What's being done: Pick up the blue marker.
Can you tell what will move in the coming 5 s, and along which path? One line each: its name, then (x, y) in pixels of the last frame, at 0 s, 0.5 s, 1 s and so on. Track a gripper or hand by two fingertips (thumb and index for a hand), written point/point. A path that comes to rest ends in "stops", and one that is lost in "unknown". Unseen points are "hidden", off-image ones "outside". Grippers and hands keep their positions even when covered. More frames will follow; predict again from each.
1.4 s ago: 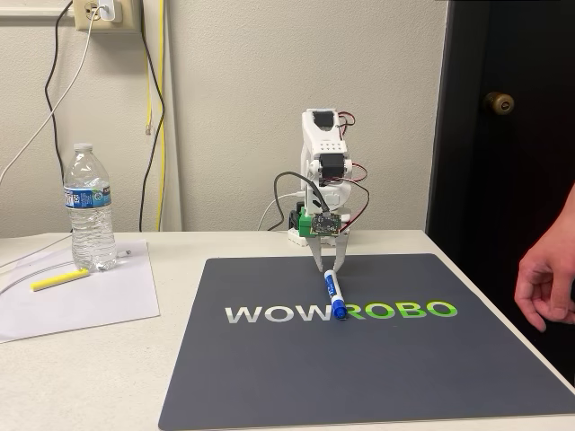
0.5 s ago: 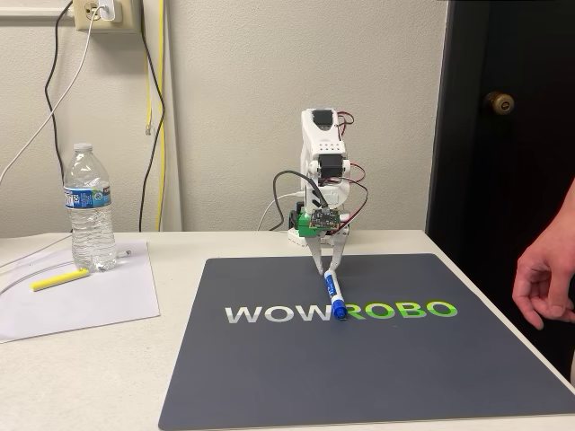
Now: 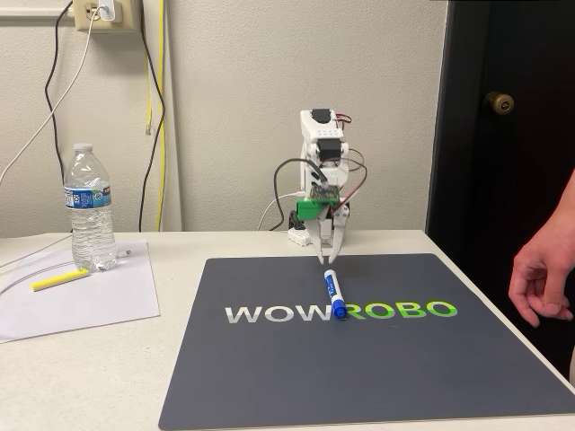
blue marker: (335, 294) (335, 294) (335, 294) (335, 294) (335, 294) (335, 294) (335, 294) (334, 294) (332, 294) (330, 283) (329, 282)
white robot gripper: (323, 264)/(330, 263) (322, 262)/(339, 262) (321, 260)/(348, 260) (320, 258)/(358, 259) (314, 272)/(363, 269) (309, 286)/(366, 279) (311, 295)/(364, 290) (313, 298)/(351, 297) (323, 299)/(341, 301) (323, 299)/(336, 300) (321, 299)/(335, 300)
human hand: (551, 313)/(535, 325) (552, 313)/(536, 325) (553, 313)/(537, 324) (553, 312)/(538, 324) (557, 312)/(543, 325) (561, 313)/(547, 325) (561, 313)/(548, 326) (560, 313)/(545, 326) (555, 312)/(540, 324) (551, 313)/(536, 325) (551, 314)/(536, 326)

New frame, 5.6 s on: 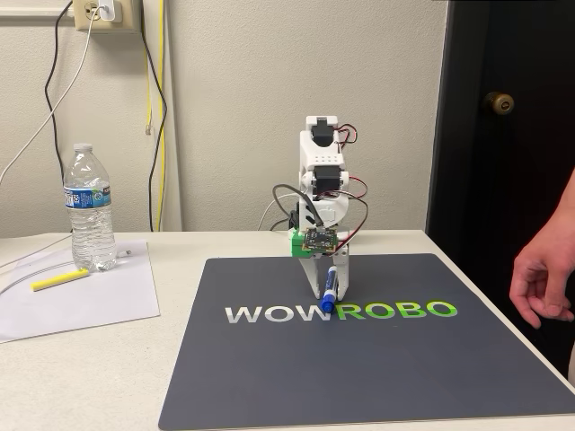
blue marker: (331, 289) (327, 288) (326, 288) (324, 287) (323, 280) (323, 272) (327, 270) (334, 279) (321, 293) (328, 294) (328, 294)
white robot gripper: (318, 299)/(340, 300) (319, 299)/(335, 299) (318, 299)/(333, 299) (315, 296)/(330, 297) (314, 292)/(327, 292) (314, 287)/(324, 288) (315, 285)/(326, 285) (318, 285)/(336, 286) (310, 279)/(364, 277) (306, 244)/(358, 241) (306, 263)/(354, 261)
human hand: (553, 314)/(538, 327) (555, 313)/(540, 326) (556, 314)/(541, 327) (556, 315)/(541, 328) (554, 315)/(540, 328) (553, 315)/(539, 328) (552, 316)/(537, 329) (551, 318)/(535, 331) (551, 318)/(536, 331) (555, 321)/(541, 334) (563, 324)/(554, 335)

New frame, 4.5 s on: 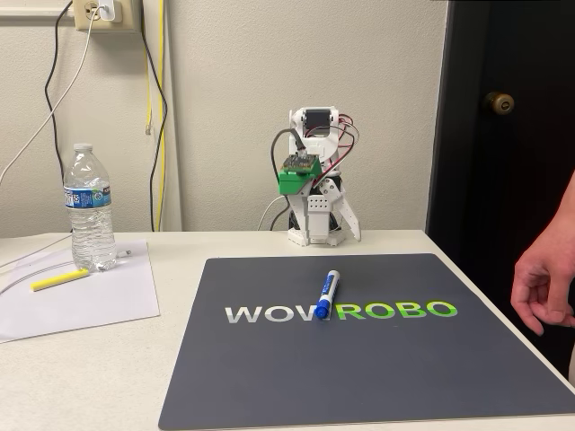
blue marker: (328, 294) (328, 294) (327, 294) (326, 294) (321, 293) (314, 292) (313, 292) (317, 269) (324, 209) (329, 157) (332, 141)
white robot gripper: (306, 244)/(358, 241) (306, 263)/(354, 261) (306, 282)/(349, 281) (307, 294)/(344, 295) (307, 295)/(331, 296) (307, 294)/(323, 296) (307, 293)/(323, 297) (311, 271)/(327, 275) (322, 215)/(334, 212) (333, 164)/(336, 152) (336, 149)/(340, 136)
human hand: (555, 321)/(541, 334) (563, 324)/(554, 335) (570, 327)/(567, 337) (573, 330)/(573, 341) outside outside outside outside outside outside outside

